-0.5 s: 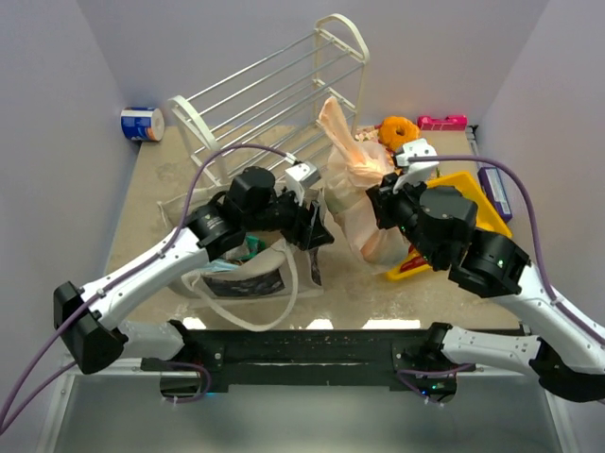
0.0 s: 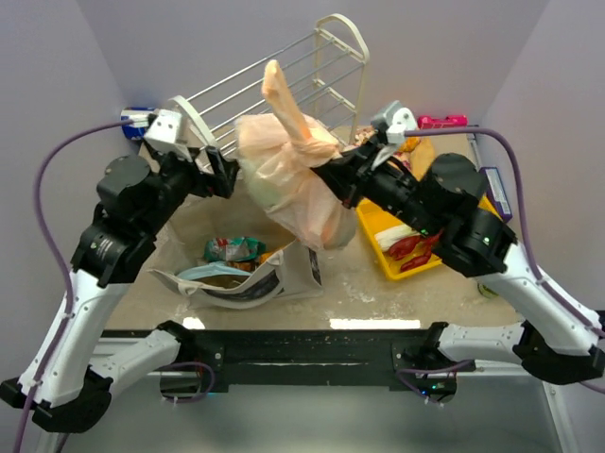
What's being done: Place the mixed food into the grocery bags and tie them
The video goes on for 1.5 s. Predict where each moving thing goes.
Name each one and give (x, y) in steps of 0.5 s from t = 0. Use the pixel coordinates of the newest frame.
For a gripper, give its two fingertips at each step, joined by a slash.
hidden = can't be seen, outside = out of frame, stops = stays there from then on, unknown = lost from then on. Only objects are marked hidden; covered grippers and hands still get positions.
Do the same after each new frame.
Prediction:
peach knotted plastic bag: (293, 175) (237, 207) (231, 224) (229, 234)
robot's left gripper: (201, 150)/(241, 160) (104, 173)/(152, 160) (112, 169)/(160, 160) (134, 160)/(181, 156)
robot's right gripper: (311, 159)/(312, 159) (234, 184)/(234, 184) (259, 219)/(259, 219) (243, 239)/(243, 238)

